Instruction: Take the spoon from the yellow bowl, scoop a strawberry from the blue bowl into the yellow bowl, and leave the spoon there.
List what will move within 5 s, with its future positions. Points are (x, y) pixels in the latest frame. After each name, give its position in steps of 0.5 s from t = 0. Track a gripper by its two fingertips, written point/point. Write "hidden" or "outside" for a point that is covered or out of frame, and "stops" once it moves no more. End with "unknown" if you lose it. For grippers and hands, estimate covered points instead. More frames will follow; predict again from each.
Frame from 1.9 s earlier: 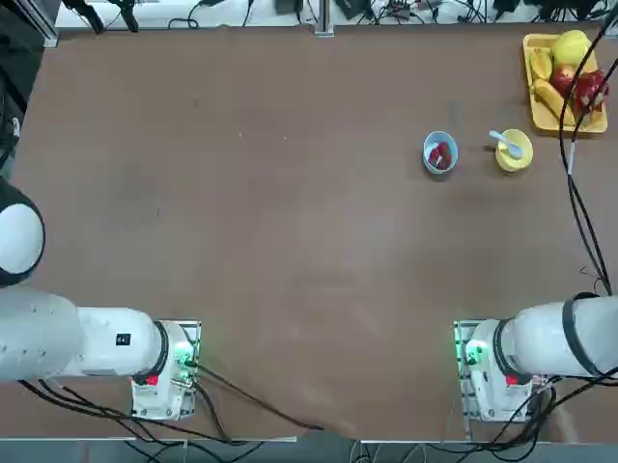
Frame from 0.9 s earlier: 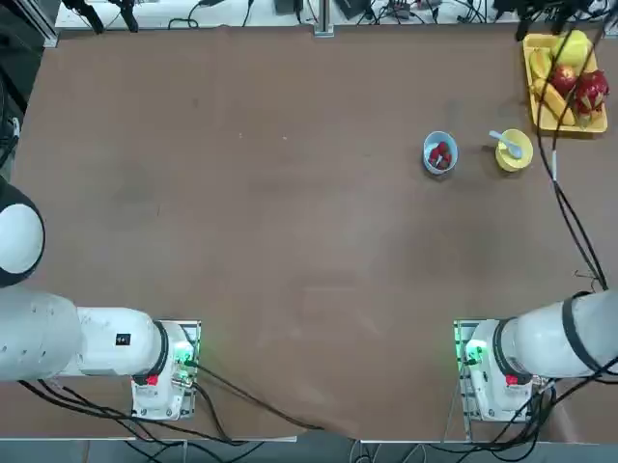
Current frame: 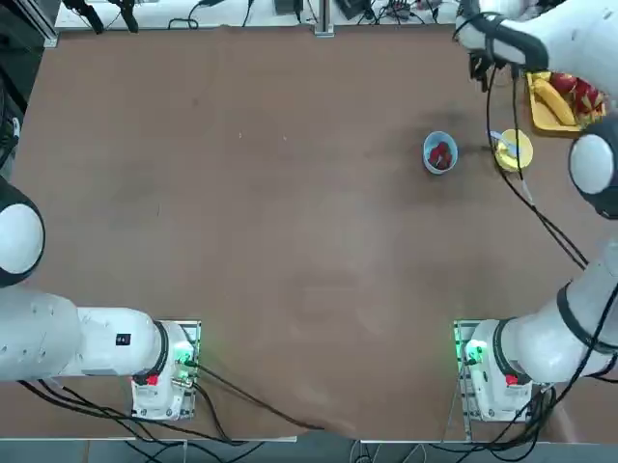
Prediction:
right gripper: (485, 92)/(515, 79) (480, 111)/(508, 95) (482, 125)/(508, 108) (484, 135)/(508, 118) (486, 143)/(508, 126) (488, 145)/(507, 128) (489, 146)/(506, 130) (491, 145)/(505, 131) (492, 144)/(503, 133) (495, 141)/(502, 135) (496, 139)/(500, 136)

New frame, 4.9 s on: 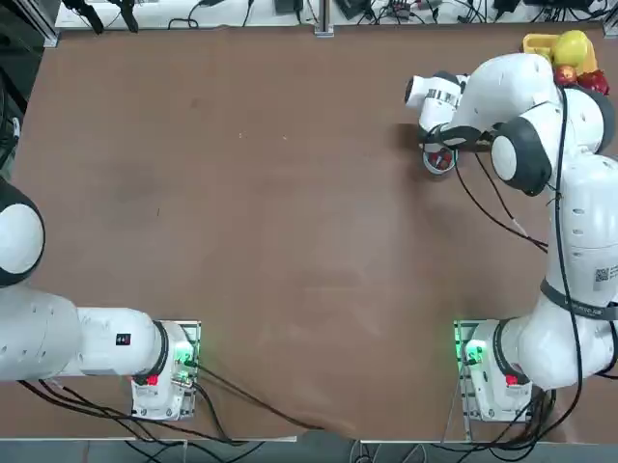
light blue plastic spoon: hidden hidden hidden hidden hidden hidden hidden hidden (491, 115) (454, 113) (444, 114)
right gripper: (496, 139)/(500, 136) (496, 139)/(500, 136) (496, 139)/(500, 136) (496, 138)/(500, 136) (496, 138)/(500, 135) (500, 131)/(504, 128) (505, 121)/(509, 118) (510, 108)/(514, 105) (487, 96)/(492, 93) (454, 94)/(461, 92) (447, 98)/(455, 97)

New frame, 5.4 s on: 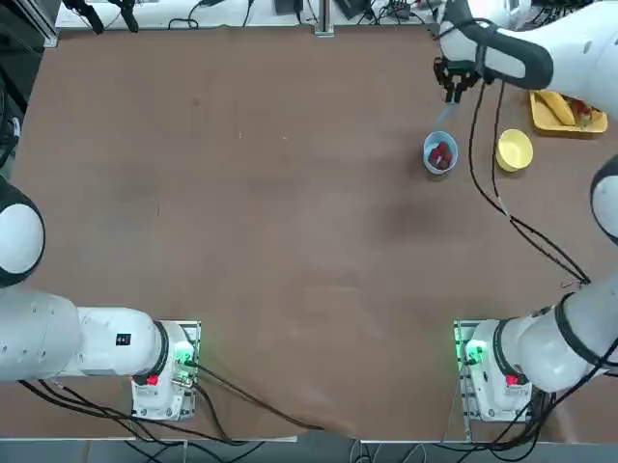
light blue plastic spoon: (443, 117) (439, 128) (436, 139) (436, 142) (436, 142) (436, 142) (436, 142) (437, 143) stops
right gripper: (448, 103)/(457, 103) (447, 112)/(456, 114) (446, 122)/(454, 124) (445, 124)/(454, 127) (446, 125)/(454, 128) (446, 126)/(454, 129) (446, 127)/(454, 130) (447, 129)/(454, 133) (448, 131)/(455, 134) (446, 134)/(454, 136) (446, 136)/(453, 139)

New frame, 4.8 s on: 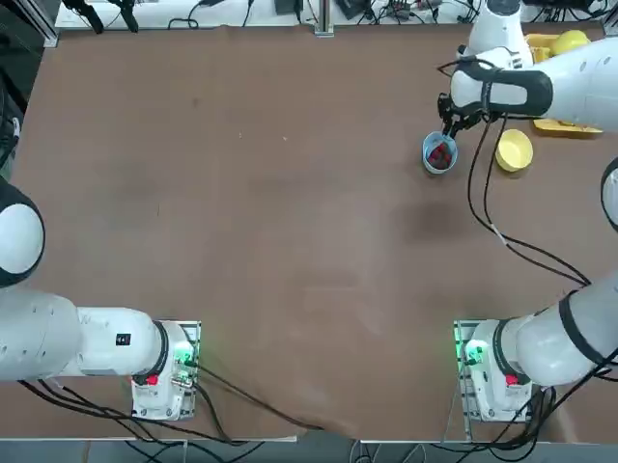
right gripper: (445, 135)/(453, 138) (446, 137)/(454, 139) (448, 136)/(455, 138) (447, 134)/(454, 136) (445, 133)/(452, 134) (443, 132)/(450, 133) (439, 132)/(447, 132) (435, 131)/(443, 131) (432, 132)/(440, 130) stops

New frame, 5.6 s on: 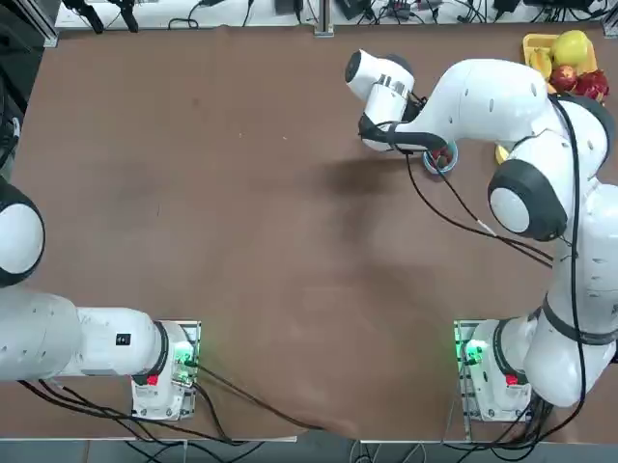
light blue plastic spoon: hidden hidden hidden hidden hidden hidden hidden (488, 129) (496, 130) (514, 131) (514, 133)
small red strawberry: (443, 150) hidden hidden hidden hidden hidden hidden hidden hidden (519, 135) (519, 136)
right gripper: (429, 137)/(435, 134) (429, 139)/(434, 135) (429, 140)/(434, 136) (429, 140)/(434, 136) (429, 137)/(434, 133) (430, 135)/(435, 131) (447, 128)/(452, 124) (465, 120)/(470, 117) (484, 116)/(489, 113) (505, 116)/(510, 113) (505, 117)/(510, 114)

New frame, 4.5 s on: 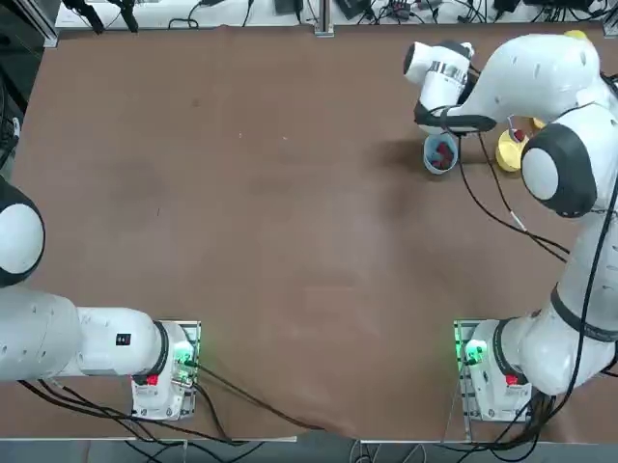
light blue plastic spoon: (514, 131) (514, 133) (514, 134) (514, 136) (513, 138) (512, 139) (511, 142) (510, 144) hidden hidden hidden
right gripper: (505, 116)/(510, 113) (505, 117)/(510, 114) (505, 119)/(510, 116) (504, 120)/(509, 117) (502, 121)/(507, 118) (500, 123)/(505, 120) (499, 127)/(504, 124) (498, 132)/(502, 128) (496, 134)/(504, 127) (494, 136)/(506, 125) (492, 138)/(507, 122)

